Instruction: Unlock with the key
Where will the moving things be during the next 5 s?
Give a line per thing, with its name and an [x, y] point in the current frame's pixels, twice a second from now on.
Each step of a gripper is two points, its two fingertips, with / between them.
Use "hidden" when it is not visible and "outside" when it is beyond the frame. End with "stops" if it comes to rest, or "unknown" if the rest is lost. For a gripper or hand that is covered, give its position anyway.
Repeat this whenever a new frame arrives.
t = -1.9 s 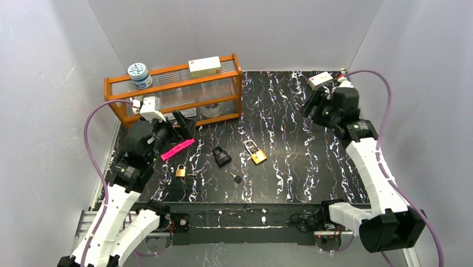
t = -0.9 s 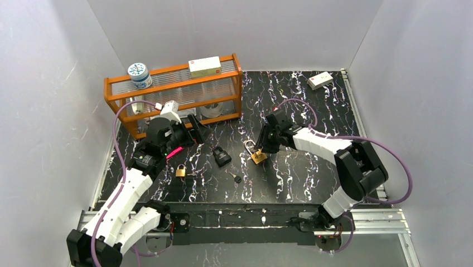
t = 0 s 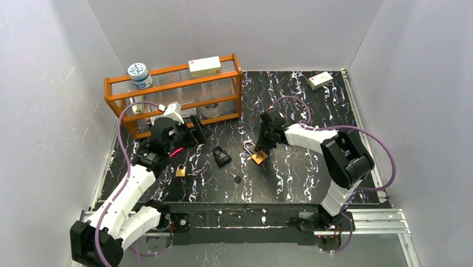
silver keys on ring: [256, 151] [256, 144] [250, 140] [243, 140] [238, 145] [238, 150] [237, 151] [237, 151] [238, 144] [238, 135] [238, 127]
robot's left gripper: [197, 136]/[213, 130] [197, 137]/[213, 132] [203, 137]/[218, 134] [220, 130]/[228, 133] [233, 141]/[236, 145] [236, 146]/[237, 150] [241, 151]/[241, 153] [240, 153]/[240, 153] [239, 146]/[239, 146] [238, 127]/[238, 127] [237, 120]/[237, 120]
robot's right gripper: [256, 146]/[259, 147] [255, 142]/[255, 142] [251, 135]/[251, 135] [248, 130]/[248, 130] [238, 138]/[238, 138] [237, 139]/[237, 139] [236, 144]/[236, 144] [236, 144]/[236, 144] [235, 146]/[239, 135] [240, 128]/[243, 120] [239, 126]/[239, 124]

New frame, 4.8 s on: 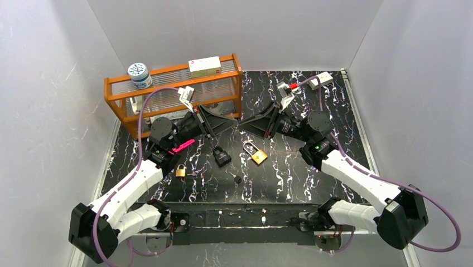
silver keys on ring: [239, 128] [237, 125] [234, 130] [232, 128] [236, 126] [236, 125] [235, 125] [234, 124] [234, 124] [234, 122] [232, 120]
robot's left gripper: [237, 122]/[237, 122] [238, 119]/[238, 119] [237, 120]/[237, 120] [236, 119]/[236, 119] [237, 120]/[237, 120] [237, 121]/[237, 121] [237, 120]/[237, 120] [235, 117]/[235, 118] [233, 115]/[233, 115] stops

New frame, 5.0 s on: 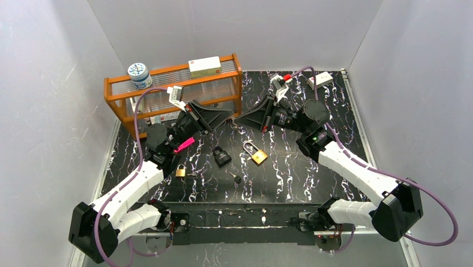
large brass padlock: [256, 153] [256, 153] [256, 153] [256, 153] [257, 153] [255, 153] [242, 158] [242, 158] [242, 158] hidden hidden
silver keys on ring: [232, 120] [234, 117] [260, 115] [281, 138] [291, 148] [290, 151] [283, 152] [280, 153] stops
robot's left gripper: [232, 112]/[232, 112] [230, 108]/[230, 109] [212, 118]/[222, 107] [250, 153]/[264, 148] [253, 157]/[269, 151] [253, 155]/[264, 154] [237, 160]/[249, 160] [238, 161]/[249, 159] [238, 162]/[249, 160] stops
robot's right gripper: [235, 119]/[235, 119] [236, 116]/[236, 116] [263, 111]/[263, 111] [288, 134]/[288, 134] [294, 142]/[294, 142] [294, 143]/[294, 143] [286, 145]/[286, 145] [282, 146]/[282, 146] stops

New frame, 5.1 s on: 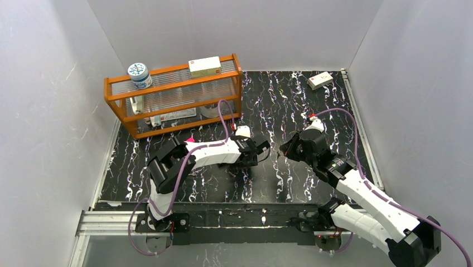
large brass padlock: hidden [239, 151] [234, 148] [230, 146] [231, 147] [231, 147] [231, 147] [230, 147] [230, 146] stops
silver keys on ring: [279, 153] [274, 151] [263, 157] [252, 161] [245, 164] [244, 162] [243, 161] [242, 159] [242, 156] [239, 155] [237, 154]
robot's left gripper: [239, 165]/[250, 164] [238, 156]/[249, 153] [234, 151]/[245, 145] [233, 151]/[241, 143] [235, 150]/[242, 142] [235, 152]/[242, 143] [235, 152]/[242, 143] [235, 151]/[242, 142] [235, 150]/[241, 141] [232, 151]/[237, 141] [232, 151]/[236, 140]
robot's right gripper: [281, 147]/[281, 147] [277, 145]/[277, 145] [264, 151]/[264, 151] [252, 155]/[252, 155] [245, 159]/[245, 159] [245, 159]/[245, 159] [243, 157]/[243, 157] [243, 155]/[243, 155] [242, 153]/[242, 153] [240, 151]/[240, 151] [237, 149]/[237, 149]

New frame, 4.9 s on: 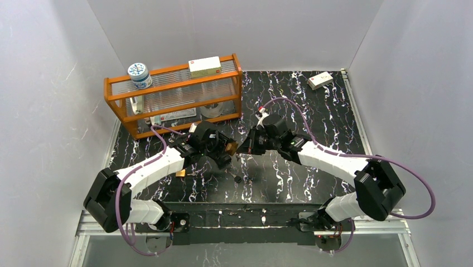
large brass padlock: [227, 146] [226, 144] [225, 143] [231, 136] [235, 129] [236, 132] [236, 129] [235, 128] [251, 117] [254, 120] [254, 125]
silver keys on ring: [237, 154] [236, 152] [234, 150] [239, 143] [243, 137] [245, 137] hidden hidden hidden hidden [266, 137]
robot's left gripper: [232, 151]/[236, 141] [233, 150]/[237, 140] [232, 148]/[236, 137] [238, 140]/[240, 130] [243, 131]/[248, 123] [243, 135]/[248, 126] [241, 132]/[245, 122] [239, 132]/[241, 123] [238, 130]/[245, 115] [245, 121]/[248, 116] [249, 118]/[251, 116]
robot's right gripper: [238, 150]/[238, 150] [237, 149]/[237, 149] [234, 146]/[234, 146] [238, 140]/[238, 140] [241, 135]/[250, 139] [242, 131]/[254, 134] [238, 126]/[247, 129] [240, 125]/[241, 125] [256, 118]/[257, 118] [261, 122]/[261, 123] [261, 127]/[260, 129]

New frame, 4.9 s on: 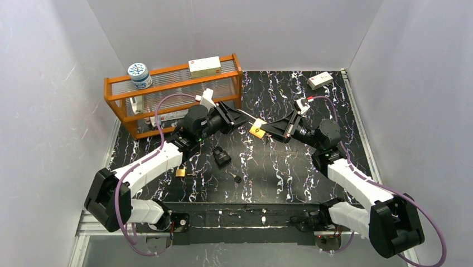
large brass padlock: [254, 125] [255, 125] [259, 125] [273, 123] [289, 127] [286, 129] [279, 132] [279, 131] [280, 130] [281, 129] hidden
silver keys on ring: [266, 136] [267, 138] [270, 136] hidden hidden hidden [281, 142] [281, 143] [283, 142] [284, 142] hidden
robot's left gripper: [249, 118]/[250, 116] [252, 116]/[255, 114] [239, 136]/[246, 130] [235, 137]/[245, 128] [239, 136]/[249, 127] [234, 142]/[245, 133] [231, 143]/[243, 135] [222, 142]/[235, 133] [201, 140]/[216, 130] [193, 138]/[211, 129] [191, 140]/[208, 132]
robot's right gripper: [261, 127]/[260, 128] [260, 128]/[260, 130] [264, 126]/[264, 128] [277, 124]/[278, 125] [293, 126]/[294, 127] [287, 128]/[289, 130] [278, 135]/[279, 137] [277, 128]/[281, 132] [282, 123]/[292, 131] [283, 118]/[295, 125] [248, 162]/[262, 161]

